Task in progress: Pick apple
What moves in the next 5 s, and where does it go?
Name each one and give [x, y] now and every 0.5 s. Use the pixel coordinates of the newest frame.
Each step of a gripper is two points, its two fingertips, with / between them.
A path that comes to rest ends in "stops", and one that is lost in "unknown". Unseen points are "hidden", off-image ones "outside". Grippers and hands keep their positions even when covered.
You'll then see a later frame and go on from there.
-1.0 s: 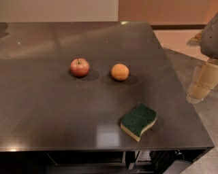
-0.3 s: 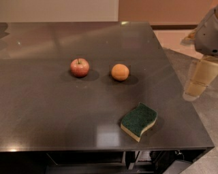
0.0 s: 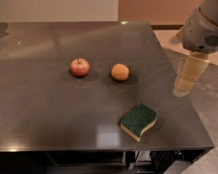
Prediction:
robot gripper: [179, 94]/[172, 42] [157, 92]/[149, 43] [134, 90]/[128, 46] [120, 89]/[116, 47] [102, 86]/[101, 50] [92, 84]/[94, 50] [85, 83]/[88, 52] [83, 83]/[85, 53] [81, 81]/[83, 56] [81, 77]/[82, 61] [82, 72]/[83, 59]

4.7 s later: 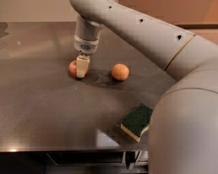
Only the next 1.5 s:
red apple: [79, 69] [80, 64] [81, 59] [82, 55]
robot gripper: [80, 76]/[82, 63] [83, 71]/[83, 57] [86, 65]/[84, 52] [88, 62]/[85, 48]

